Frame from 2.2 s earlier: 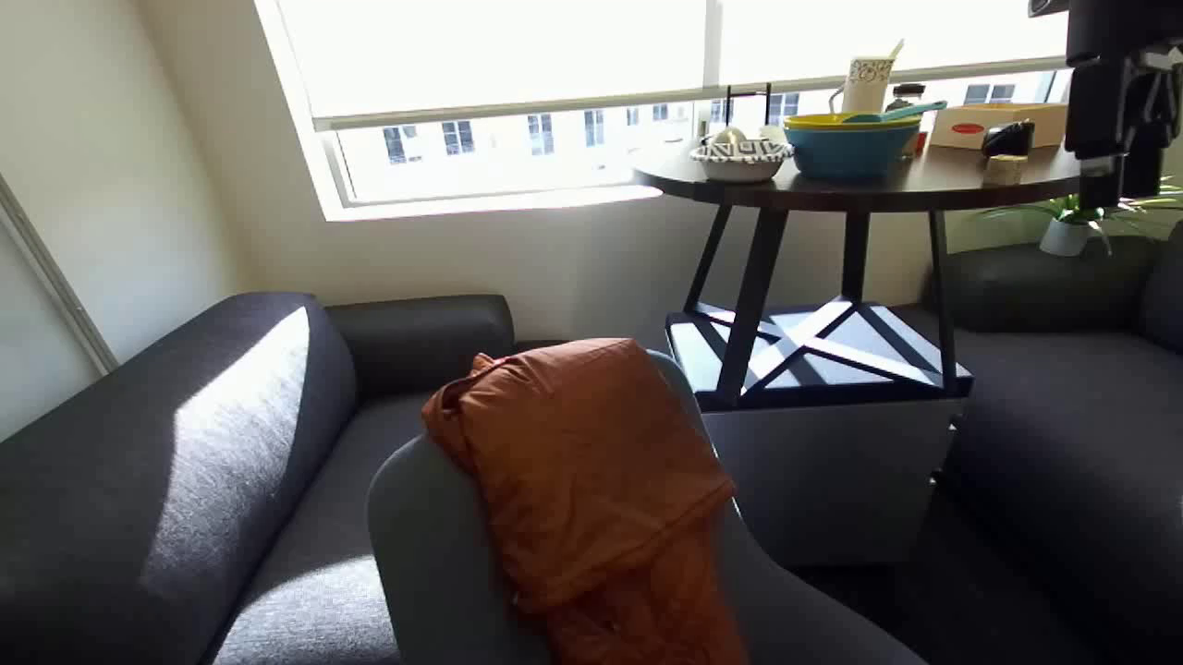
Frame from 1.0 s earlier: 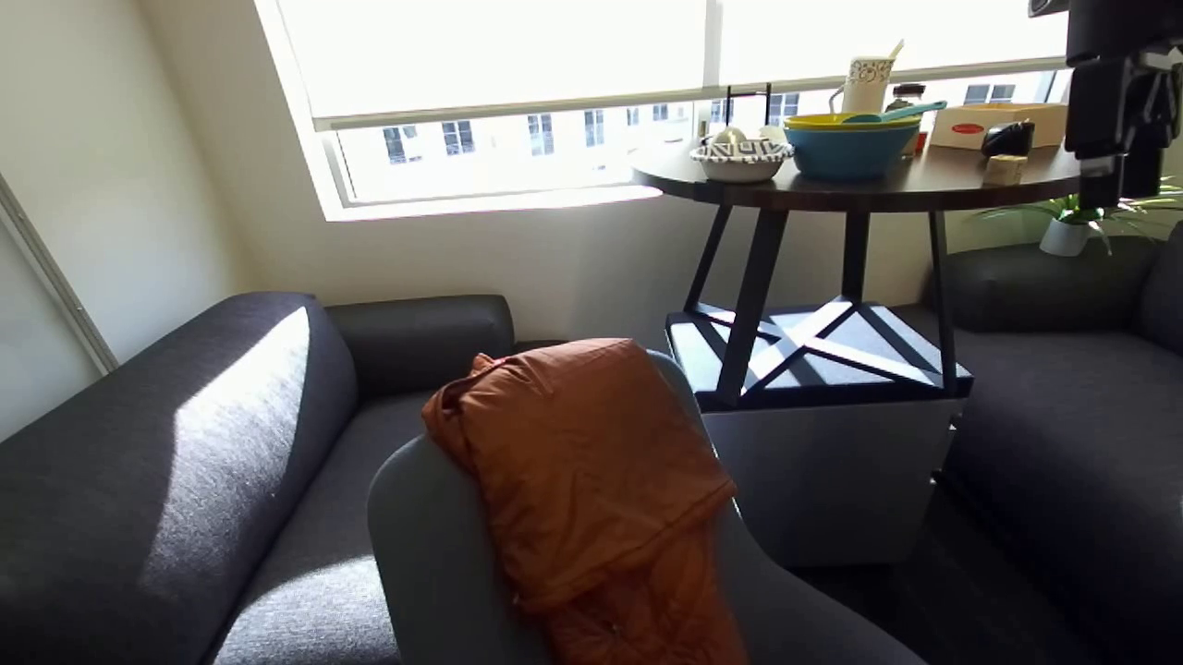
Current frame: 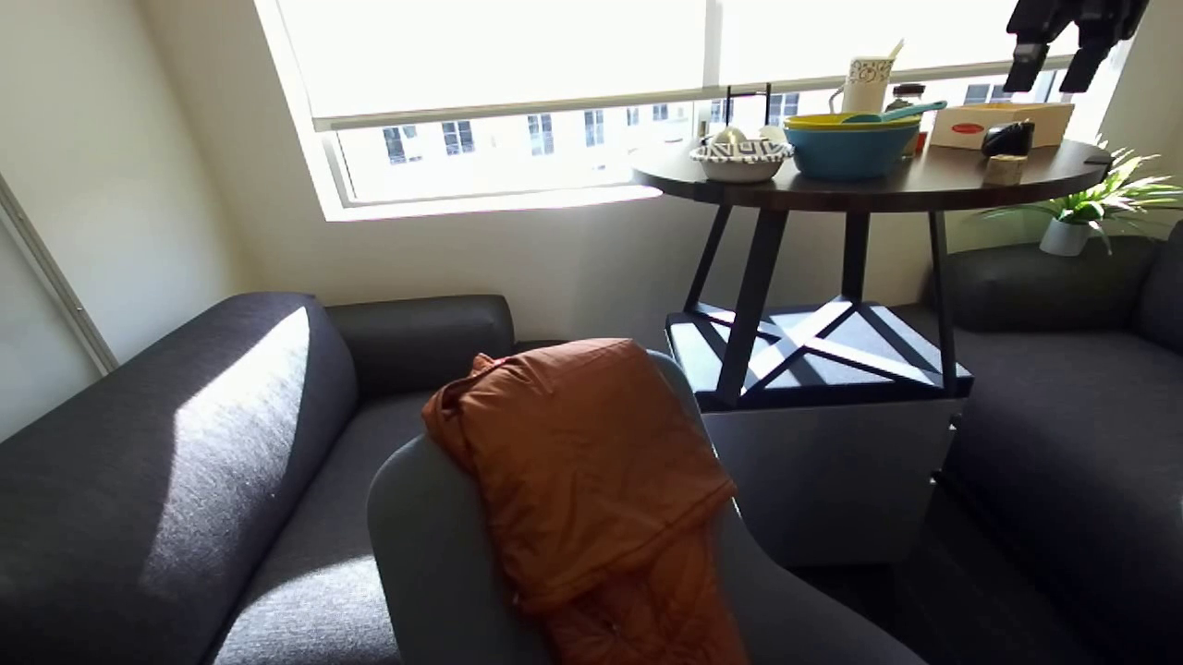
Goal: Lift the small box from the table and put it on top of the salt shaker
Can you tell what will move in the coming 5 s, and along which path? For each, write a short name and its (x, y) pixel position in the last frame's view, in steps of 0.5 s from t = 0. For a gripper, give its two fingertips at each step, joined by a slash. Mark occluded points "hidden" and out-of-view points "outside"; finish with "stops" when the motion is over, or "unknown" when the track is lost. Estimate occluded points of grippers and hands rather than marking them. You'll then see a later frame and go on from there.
small tan box: (1004, 170) (1004, 170) (1004, 170) (1004, 170) (1004, 170) (1004, 170) (1004, 169) (1022, 121) (1026, 22) (975, 0) (957, 0)
gripper: (1070, 92)/(1017, 93) (1053, 78)/(999, 82) (1044, 82)/(991, 87) (1040, 116)/(987, 123) (1046, 139)/(1004, 148) (1030, 150)/(995, 159) (1015, 166)/(997, 171) (1038, 126)/(1021, 129) outside outside outside

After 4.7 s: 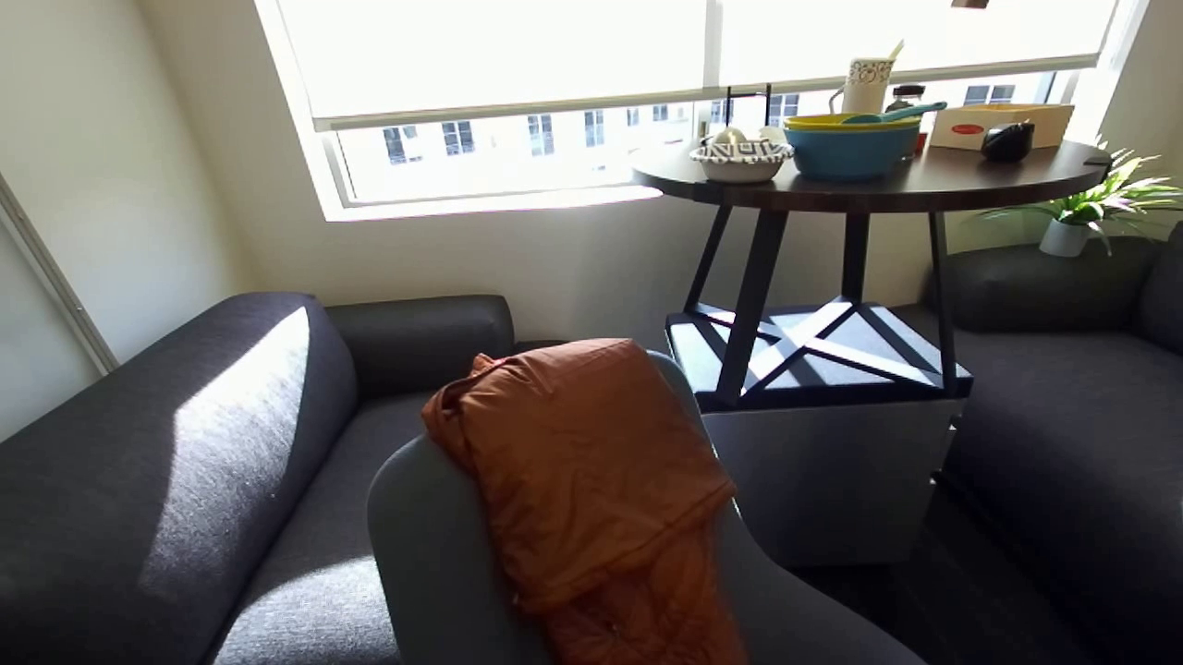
small tan box: (970, 0) (945, 1) (928, 24) (916, 55) (913, 63) stops
gripper: outside outside (942, 20)/(919, 23) (932, 52)/(909, 54) (928, 62)/(905, 63) (921, 56)/(898, 58) (925, 68)/(902, 70) stops

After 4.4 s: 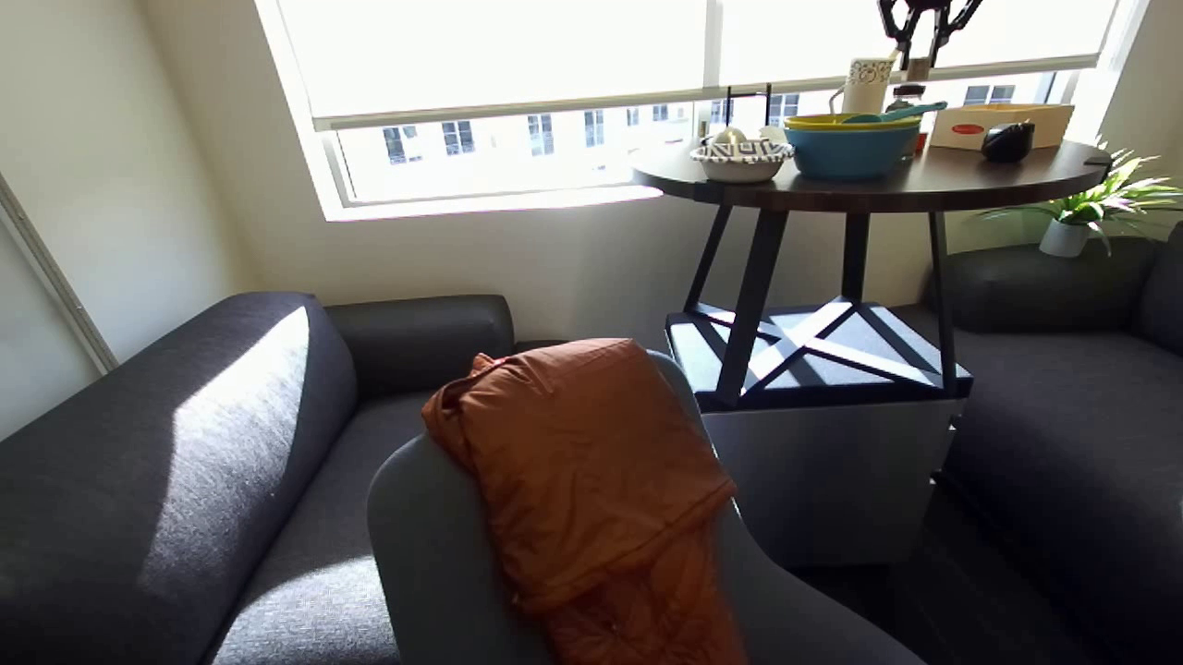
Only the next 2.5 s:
gripper: (929, 66)/(906, 69) (928, 65)/(905, 68) (927, 67)/(904, 70) (933, 70)/(895, 74) (983, 22)/(914, 35) unknown

